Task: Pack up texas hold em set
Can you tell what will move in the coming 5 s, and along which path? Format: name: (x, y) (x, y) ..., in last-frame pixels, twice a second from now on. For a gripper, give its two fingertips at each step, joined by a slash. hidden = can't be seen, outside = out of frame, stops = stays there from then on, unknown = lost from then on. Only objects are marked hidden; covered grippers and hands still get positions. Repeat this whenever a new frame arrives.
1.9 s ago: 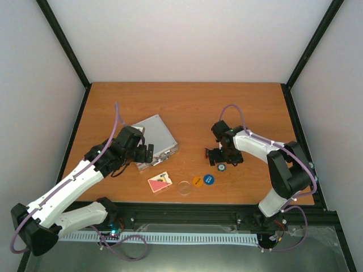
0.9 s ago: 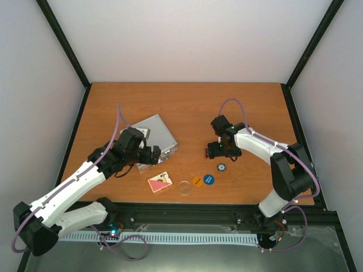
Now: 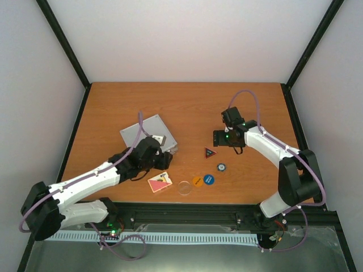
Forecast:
robot's left gripper: (161, 154)/(172, 156) (138, 133)/(154, 132) (121, 133)/(139, 131) (119, 133)/(138, 131) (120, 134)/(139, 132) (120, 134)/(138, 132) (118, 136)/(137, 134) (117, 138)/(135, 135) stops
robot's right gripper: (215, 141)/(234, 142) (199, 140)/(213, 140) (174, 155)/(185, 154) (166, 158)/(177, 157) (165, 157)/(171, 156) (167, 156)/(170, 155) (171, 154)/(174, 153) (172, 156)/(175, 155) (172, 156)/(175, 155) (170, 146)/(173, 145) (166, 133)/(169, 132)

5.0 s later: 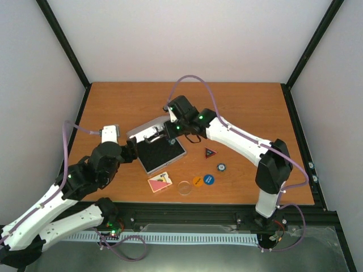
silver aluminum poker case: (155, 144) (153, 142) (151, 139) (150, 137) (149, 135) (149, 135) (149, 133) (150, 130) (149, 129) stops
robot's left gripper: (118, 140)/(136, 138) (117, 141)/(135, 139) (122, 143)/(140, 142) (129, 150)/(146, 148) (139, 155)/(153, 153) (152, 162)/(152, 162) (158, 163)/(158, 163) (160, 162)/(160, 162) stops
robot's right gripper: (165, 131)/(168, 130) (154, 114)/(156, 114) (152, 111)/(154, 110) (150, 107)/(151, 106) (149, 104)/(151, 104) (149, 105)/(151, 104) (148, 103)/(150, 103) (144, 101)/(148, 100) (140, 99)/(147, 97) (137, 98)/(146, 95) (135, 97)/(144, 93)

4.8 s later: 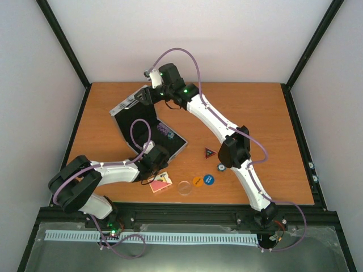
robot's right gripper: (135, 97)/(144, 94) (135, 98)/(144, 94) (133, 96)/(142, 91) (133, 96)/(142, 91) (135, 97)/(145, 92) (141, 97)/(151, 92) (144, 97)/(155, 93) (146, 96)/(157, 92) (150, 98)/(162, 94) (150, 100)/(162, 96) (146, 100)/(157, 96)

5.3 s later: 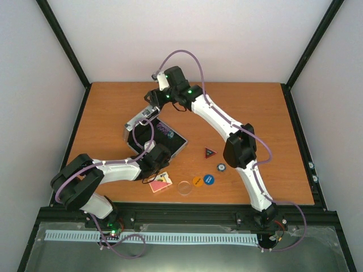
robot's right gripper: (145, 99)/(156, 94) (160, 82)/(172, 80) (183, 110)/(196, 108) (169, 106)/(181, 104) (160, 110)/(172, 107) (151, 104)/(162, 101) (142, 105)/(152, 102) (139, 108)/(150, 105) (144, 112)/(155, 108) (155, 114)/(166, 110) (165, 111)/(176, 108)

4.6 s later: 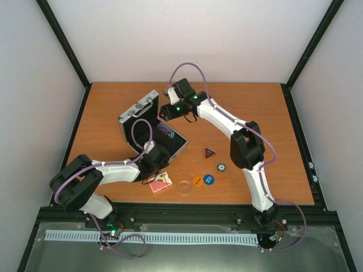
robot's right gripper: (160, 116)/(171, 112) (164, 107)/(176, 104) (157, 98)/(169, 95) (151, 94)/(162, 91) (149, 92)/(160, 89) (148, 92)/(158, 89) (147, 92)/(157, 89) (150, 95)/(161, 91) (160, 104)/(171, 100) (161, 100)/(172, 96) (148, 92)/(159, 88)

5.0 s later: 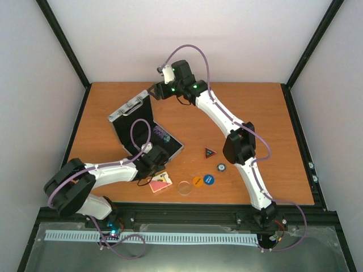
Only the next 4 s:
silver aluminum poker case: (145, 131) (144, 132) (144, 132) (144, 133) (146, 133) (148, 136) (147, 140) (146, 142) (146, 143)
robot's left gripper: (157, 164)/(157, 164) (148, 161)/(151, 160) (129, 134)/(136, 131) (102, 130)/(128, 124) (101, 126)/(128, 122) (106, 137)/(131, 133) (111, 145)/(135, 140) (112, 147)/(136, 142) (121, 146)/(144, 143)
robot's right gripper: (148, 92)/(158, 88) (147, 93)/(157, 89) (148, 94)/(158, 90) (148, 94)/(158, 90) (149, 95)/(159, 90) (152, 98)/(162, 94) (161, 110)/(171, 105) (165, 124)/(176, 119) (181, 108)/(200, 103)

